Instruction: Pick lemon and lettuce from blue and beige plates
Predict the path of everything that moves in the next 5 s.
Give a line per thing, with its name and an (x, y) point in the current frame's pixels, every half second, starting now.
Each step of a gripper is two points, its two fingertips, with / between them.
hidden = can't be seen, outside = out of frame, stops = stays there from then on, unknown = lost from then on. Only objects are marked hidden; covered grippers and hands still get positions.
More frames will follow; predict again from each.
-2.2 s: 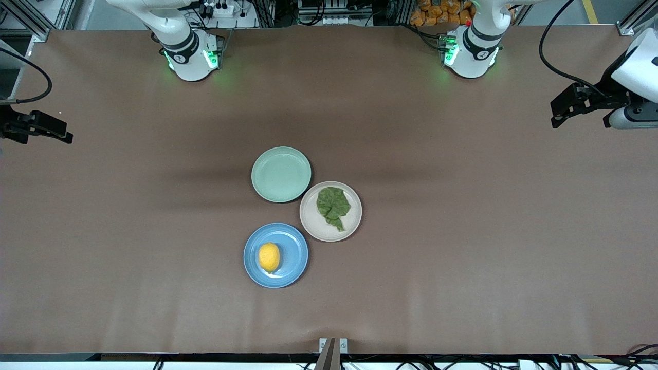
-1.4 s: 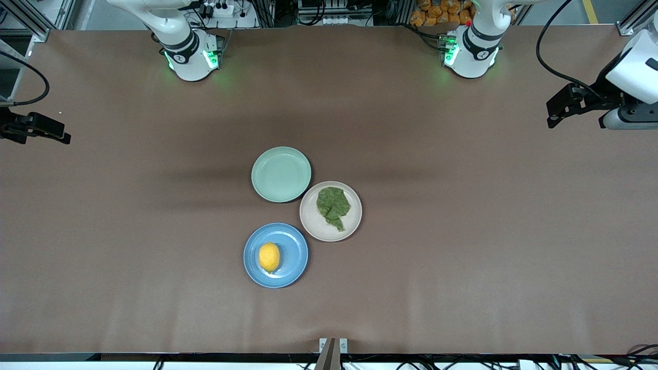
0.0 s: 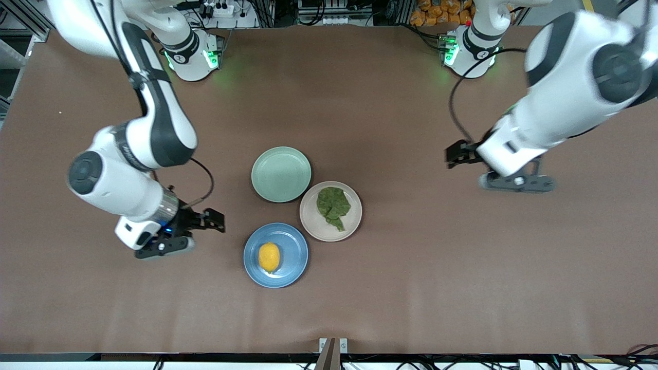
yellow lemon: (269, 257) (269, 257) (269, 257) (269, 257) (269, 257) (269, 257) (266, 254) (263, 250) (253, 246) (216, 238) (161, 227)
robot's left gripper: (452, 165)/(489, 168) (395, 186)/(429, 186) (355, 194)/(386, 196) (332, 203)/(362, 206) (323, 203)/(351, 206) stops
robot's right gripper: (191, 236)/(221, 229) (227, 253)/(256, 246) (244, 259)/(272, 253) (254, 265)/(281, 259) (258, 266)/(285, 260) (259, 265)/(285, 258) (259, 264)/(283, 257) (262, 260)/(280, 256) (247, 246)/(265, 241) (216, 243)/(235, 239) (153, 228)/(172, 224)

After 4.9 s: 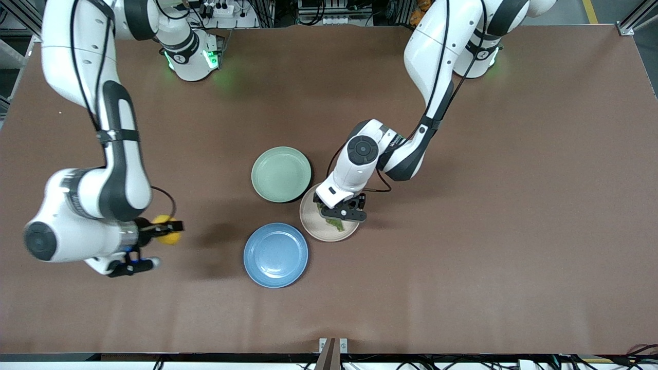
yellow lemon: (167, 229) (133, 215) (136, 206) (151, 204) (155, 202) (158, 201) stops
green lettuce leaf: (333, 207) (333, 207) (333, 207) (331, 208) (347, 211) (367, 215) (413, 227) (455, 230) (472, 237) (478, 240) (479, 240)
robot's left gripper: (321, 205)/(348, 209) (322, 207)/(349, 211) (323, 210)/(345, 213) (329, 212)/(332, 212) (333, 206)/(333, 206) (369, 221)/(370, 221) (417, 238)/(418, 238) (462, 239)/(463, 239) (482, 240)/(493, 240) (471, 228)/(501, 227) (482, 202)/(513, 198)
robot's right gripper: (164, 232)/(182, 228) (130, 216)/(150, 213) (132, 208)/(150, 206) (146, 205)/(164, 203) (151, 204)/(169, 202) (152, 204)/(170, 202) (145, 205)/(172, 201) (133, 203)/(160, 199) (120, 193)/(148, 189) (113, 174)/(142, 168) (106, 157)/(137, 151)

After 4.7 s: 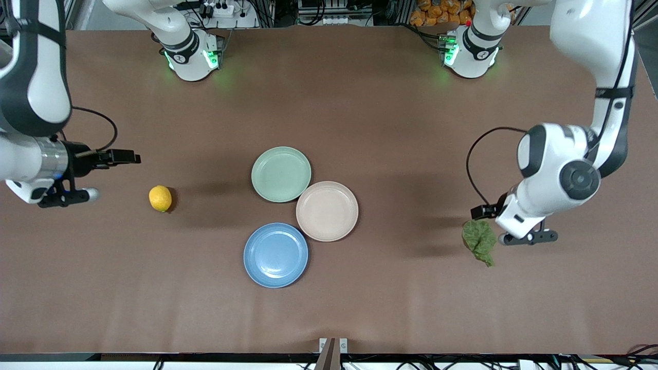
robot's left gripper: (476, 217)/(507, 214) (490, 195)/(522, 191) (523, 178)/(563, 174) (532, 153)/(575, 151) (530, 147)/(573, 145) (526, 148)/(568, 147) (525, 149)/(567, 148) (523, 151)/(565, 149) stops
robot's right gripper: (110, 164)/(139, 159) (112, 159)/(144, 150) (133, 156)/(166, 143) (164, 146)/(200, 134) (171, 147)/(204, 131) (153, 150)/(185, 134) (102, 142)/(139, 129) (42, 139)/(83, 133) (27, 148)/(67, 145) (27, 149)/(67, 147) (22, 148)/(65, 147)

